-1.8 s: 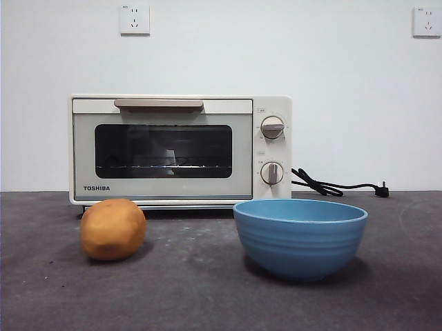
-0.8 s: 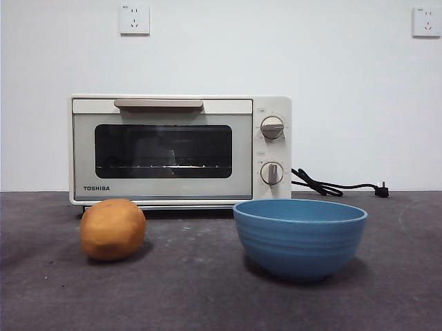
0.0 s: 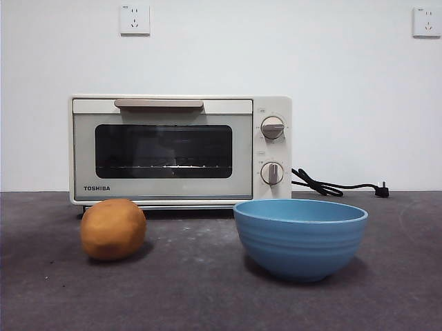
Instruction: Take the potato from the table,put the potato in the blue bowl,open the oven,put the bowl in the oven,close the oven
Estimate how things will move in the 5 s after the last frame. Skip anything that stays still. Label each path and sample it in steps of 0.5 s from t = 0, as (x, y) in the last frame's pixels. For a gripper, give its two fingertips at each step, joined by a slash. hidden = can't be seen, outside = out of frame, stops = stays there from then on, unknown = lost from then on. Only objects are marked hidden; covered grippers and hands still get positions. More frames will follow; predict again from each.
orange-brown potato: (113, 230) (113, 230) (113, 230) (113, 230) (113, 230) (112, 230) (174, 111) (268, 111) (294, 169) (295, 224) (296, 228)
right gripper: outside outside outside (131, 30)/(202, 68) (74, 138)/(156, 167) (73, 228)/(147, 235) (140, 110)/(202, 122) (234, 113)/(296, 114) (262, 176)/(321, 170) (266, 233)/(320, 227) (279, 135)/(335, 144)

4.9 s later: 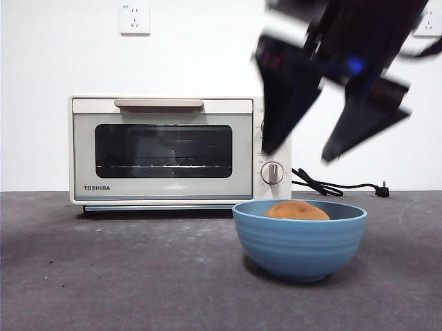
orange-brown potato: (296, 228) (296, 228) (296, 228) (296, 228) (296, 228) (296, 228) (296, 228) (297, 228) (297, 189) (233, 128) (203, 129)
blue bowl: (300, 239) (300, 239) (300, 239) (300, 239) (300, 239) (300, 239) (300, 239) (300, 239) (295, 199) (231, 134) (202, 130)
oven door with glass window: (162, 150) (162, 150) (162, 150) (162, 151) (150, 181) (146, 202) (146, 208) stops
left gripper: outside (95, 22)/(96, 19) (139, 87)/(140, 84) (140, 105)/(142, 103) (125, 183)/(128, 181) (128, 160)/(131, 157) (128, 136)/(131, 133) outside outside outside outside
right gripper: (267, 154)/(325, 161) (364, 0)/(407, 30) (421, 0)/(437, 22) (423, 0)/(439, 23) (424, 0)/(440, 23) outside (377, 94)/(425, 107) (349, 200)/(384, 206) (344, 192)/(353, 194) (272, 134)/(278, 136) (235, 134)/(240, 135)

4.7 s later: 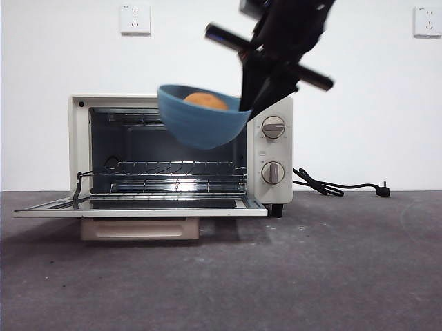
orange-brown potato: (205, 112) (202, 135) (214, 140) (205, 145) (202, 148) (202, 148) (202, 148) (202, 148) (202, 148) hidden hidden
blue bowl: (203, 117) (201, 136) (214, 141) (207, 149) (204, 152) (204, 152) (204, 152) (204, 152) (204, 152) (205, 148) (205, 143)
oven door with glass window: (146, 208) (146, 208) (146, 208) (146, 208) (146, 208) (146, 208) (146, 208) (146, 208) (146, 208) (147, 196) (156, 157)
left gripper: outside outside outside outside outside outside outside (19, 148)/(22, 144) (29, 221)/(32, 218) (43, 217)/(46, 213) (65, 161)/(67, 157)
right gripper: (242, 120)/(246, 122) (233, 139)/(238, 141) (244, 144)/(249, 146) (227, 142)/(247, 148) (229, 134)/(254, 142) (242, 96)/(268, 106) outside outside outside outside outside

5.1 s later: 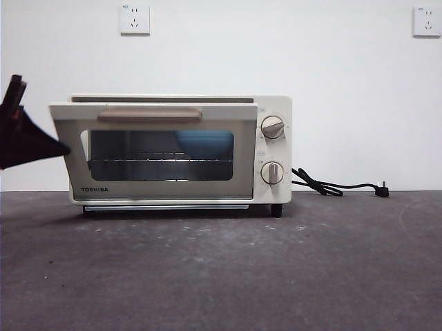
left gripper: (68, 152)/(70, 149) (66, 91)/(66, 88) outside outside outside outside outside outside outside outside outside

